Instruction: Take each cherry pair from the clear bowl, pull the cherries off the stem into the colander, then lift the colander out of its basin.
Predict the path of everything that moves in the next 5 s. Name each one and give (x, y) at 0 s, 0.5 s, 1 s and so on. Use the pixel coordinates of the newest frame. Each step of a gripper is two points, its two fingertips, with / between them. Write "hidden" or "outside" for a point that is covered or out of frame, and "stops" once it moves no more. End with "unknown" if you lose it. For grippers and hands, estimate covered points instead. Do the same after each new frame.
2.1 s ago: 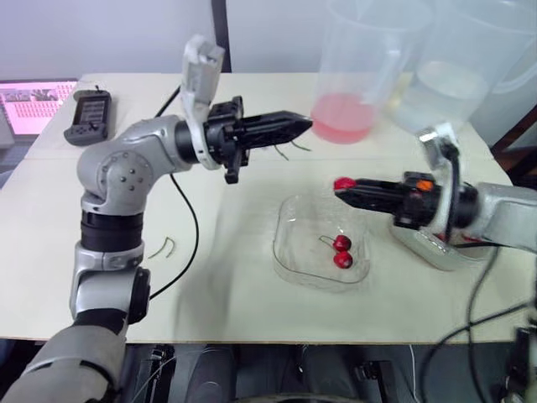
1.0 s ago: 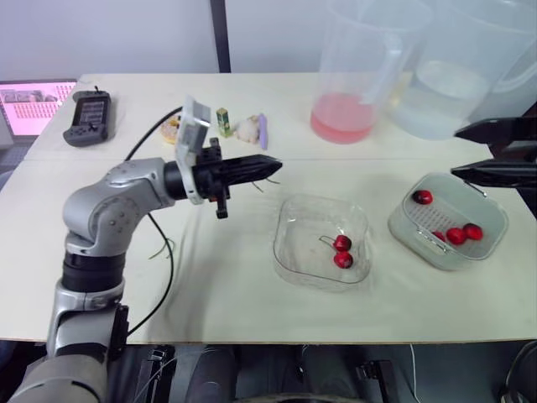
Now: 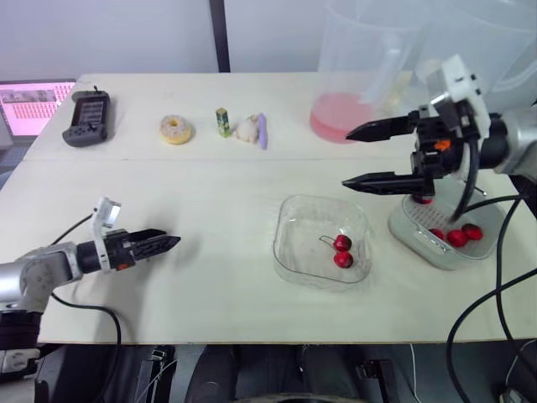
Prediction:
red cherry: (343, 259) (343, 259) (343, 259) (343, 259) (341, 258) (344, 256) (349, 253) (352, 254) (354, 259) (346, 254) (345, 252)
clear square bowl: (322, 243) (322, 243) (322, 243) (322, 243) (322, 243) (326, 243) (332, 245) stops
left gripper: (167, 233)/(181, 238) (155, 187)/(164, 200) (247, 176)/(240, 220) (253, 189)/(249, 234) (246, 199)/(248, 243) (245, 201)/(249, 245) (246, 202)/(251, 246) (246, 201)/(253, 245) (248, 199)/(255, 243) (248, 201)/(256, 244) (253, 201)/(260, 245)
right gripper: (345, 138)/(341, 183) (365, 162)/(361, 207) (404, 203)/(398, 256) (364, 218)/(363, 259) (335, 234)/(339, 261) (340, 235)/(343, 259) (343, 235)/(345, 254) (345, 236)/(349, 254) (347, 239)/(357, 258) (337, 238)/(342, 260) (343, 236)/(344, 256)

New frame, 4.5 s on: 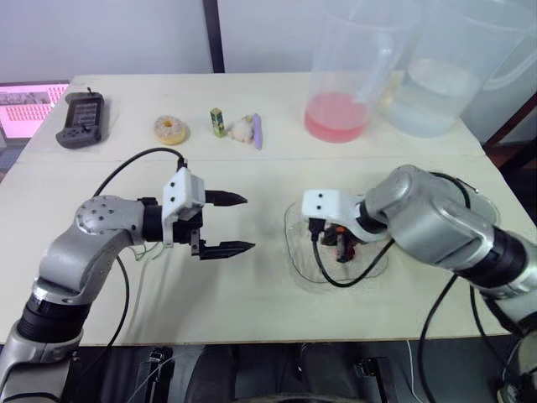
red cherry: (343, 240) (345, 240) (348, 245) (338, 244) (335, 243) (335, 243) (335, 243) (332, 242) (331, 242) (331, 242) (332, 234)
red cherry: (346, 254) (345, 252) (345, 252) (332, 256) (329, 257) (329, 257) (329, 257) (329, 257) (329, 257) (329, 257) (323, 250)
right gripper: (337, 238)/(342, 260) (343, 236)/(344, 256) (347, 235)/(347, 256) (356, 235)/(360, 270) (357, 225)/(363, 263) (339, 208)/(348, 250) (342, 217)/(347, 254) (336, 225)/(341, 258) (331, 225)/(337, 255) (331, 231)/(337, 252) (330, 226)/(336, 244)

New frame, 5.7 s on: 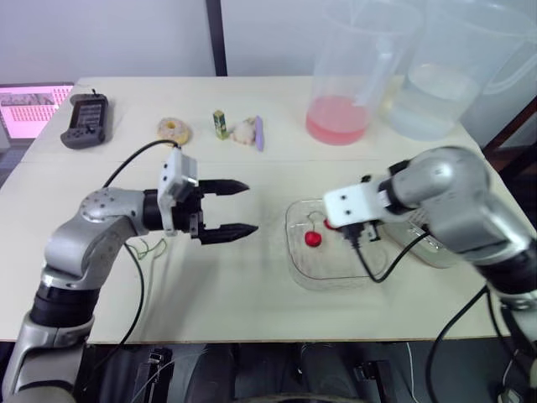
red cherry: (332, 222) (343, 123) (326, 105) (307, 101) (301, 105) (304, 123) (308, 141) (310, 149) (310, 150) (313, 151) (320, 177)
red cherry: (313, 238) (327, 139) (310, 108) (289, 104) (281, 109) (282, 126) (283, 144) (283, 150) (284, 150) (286, 152) (284, 155)
green cherry stem: (315, 218) (334, 107) (328, 81) (308, 74) (301, 78) (305, 99) (310, 119) (311, 128) (312, 128) (315, 131) (313, 134)
left gripper: (250, 187)/(258, 228) (273, 82)/(292, 108) (289, 53)/(321, 70) (297, 52)/(323, 67) (306, 57)/(328, 68) (318, 77)/(333, 86) (330, 98)/(338, 104) (335, 105)/(340, 110) (337, 106)/(341, 111) (340, 108)/(344, 113) (339, 110)/(343, 115)
right gripper: (328, 215)/(334, 229) (342, 115)/(342, 134) (324, 97)/(321, 116) (307, 93)/(304, 111) (302, 97)/(296, 116) (306, 113)/(297, 136) (311, 130)/(298, 155) (313, 142)/(299, 162) (312, 147)/(299, 162) (312, 147)/(299, 160) (315, 171)/(303, 183)

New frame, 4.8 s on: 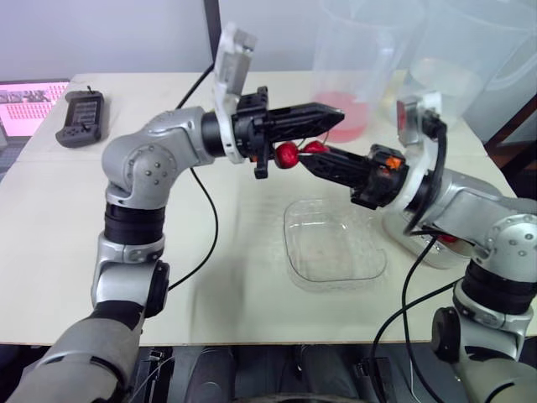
red cherry: (315, 152) (328, 216) (383, 214) (438, 212) (428, 207) hidden hidden hidden hidden (421, 205) (421, 205)
red cherry: (286, 155) (282, 154) (280, 157) (278, 160) (284, 158) (294, 156) (294, 158) (300, 168) (350, 200) (464, 199) (451, 201)
green cherry stem: (316, 133) (309, 134) (305, 136) (300, 138) (306, 134) (320, 131) (320, 134) (319, 138) (303, 140) (262, 156) (231, 175)
left gripper: (341, 111)/(345, 116) (336, 109)/(341, 114) (331, 111)/(335, 116) (326, 113)/(330, 118) (333, 106)/(337, 110) (348, 103)/(352, 107) (349, 107)/(353, 111) (350, 112)/(354, 117) (338, 114)/(342, 118) (289, 136)/(293, 140) (255, 154)/(259, 159)
right gripper: (310, 146)/(297, 156) (323, 209)/(313, 223) (402, 200)/(384, 221) (480, 191)/(456, 218) (407, 147)/(395, 177) (297, 151)/(283, 176) (292, 150)/(276, 169) (296, 162)/(282, 176) (346, 193)/(335, 209) (460, 185)/(449, 202) (430, 159)/(430, 188)

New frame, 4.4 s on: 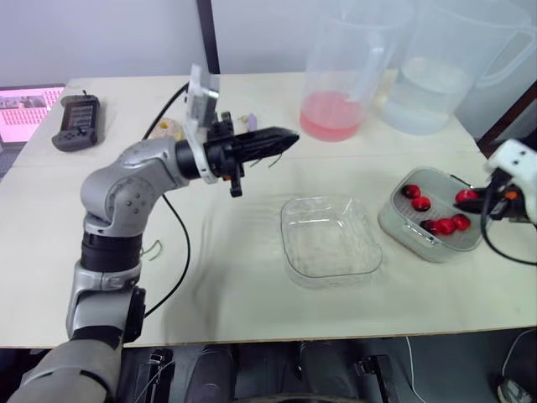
red cherry: (467, 198) (454, 201) (441, 203) hidden hidden hidden (439, 206) (444, 209) stops
red cherry: (430, 228) (432, 228) (434, 228) (435, 228) (435, 228) hidden hidden (439, 229) stops
red cherry: (446, 227) (448, 232) (450, 236) (451, 238) (451, 238) hidden hidden (455, 240) stops
red cherry: (460, 222) (460, 225) (461, 227) (461, 228) (461, 228) hidden hidden (467, 233) (467, 233) (467, 233) hidden
green cherry stem: (135, 251) (135, 251) (135, 251) hidden (124, 243) (124, 243) (125, 242) (128, 241) (128, 241) hidden hidden
green cherry stem: (268, 153) (237, 171) (206, 189) (167, 228) (152, 247) (154, 246) stops
left gripper: (295, 132)/(300, 137) (262, 151)/(266, 155) (228, 170)/(232, 173) (174, 214)/(180, 217) (114, 218)/(128, 219) (147, 183)/(160, 201) (226, 165)/(229, 203) (272, 166)/(269, 208) (268, 160)/(273, 199) (265, 175)/(279, 213) (265, 172)/(281, 208)
right gripper: (467, 191)/(453, 205) (436, 164)/(434, 191) (406, 138)/(415, 177) (372, 143)/(384, 190) (358, 160)/(368, 207) (381, 171)/(378, 216) (447, 193)/(432, 236) (535, 215)/(515, 262) (519, 203)/(496, 242) (445, 226)/(422, 256) (438, 229)/(423, 248)

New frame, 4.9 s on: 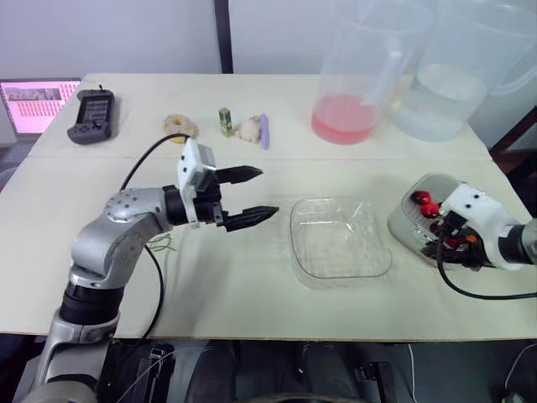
red cherry: (420, 197) (430, 182) (440, 167) (451, 159) (451, 178) (448, 176) (443, 165) (412, 130) (332, 145) (328, 162) (330, 169)
red cherry: (429, 210) (438, 196) (447, 181) (457, 174) (457, 192) (457, 191) (453, 181) (426, 146) (347, 154) (344, 168) (346, 174)
red cherry: (444, 209) (455, 194) (466, 180) (477, 173) (477, 193) (477, 191) (474, 180) (451, 143) (366, 146) (361, 159) (362, 164)
red cherry: (439, 229) (449, 216) (458, 203) (469, 196) (467, 213) (467, 212) (463, 201) (440, 165) (364, 164) (361, 176) (363, 182)
red cherry: (455, 240) hidden hidden hidden hidden hidden hidden hidden hidden hidden (381, 189)
red cherry: hidden hidden (487, 199) hidden hidden hidden hidden (464, 162) (377, 155) (372, 166) (374, 172)
pale green colander: (445, 220) (454, 204) (464, 188) (474, 181) (474, 201) (473, 199) (468, 187) (440, 147) (362, 148) (357, 162) (359, 169)
left gripper: (263, 172)/(279, 208) (272, 172)/(287, 209) (281, 172)/(294, 210) (285, 173)/(296, 212) (284, 174)/(294, 213) (283, 175)/(292, 216) (275, 174)/(286, 213) (244, 171)/(261, 205) (215, 184)/(239, 216) (214, 187)/(240, 221) (214, 180)/(238, 214)
right gripper: (436, 231)/(421, 251) (444, 221)/(431, 236) (452, 211)/(441, 220) (461, 205)/(452, 213) (460, 221)/(451, 229) (458, 221)/(449, 229) (455, 211)/(446, 219) (435, 181)/(426, 188) (369, 172)/(361, 182) (367, 182)/(360, 192) (376, 154)/(377, 181)

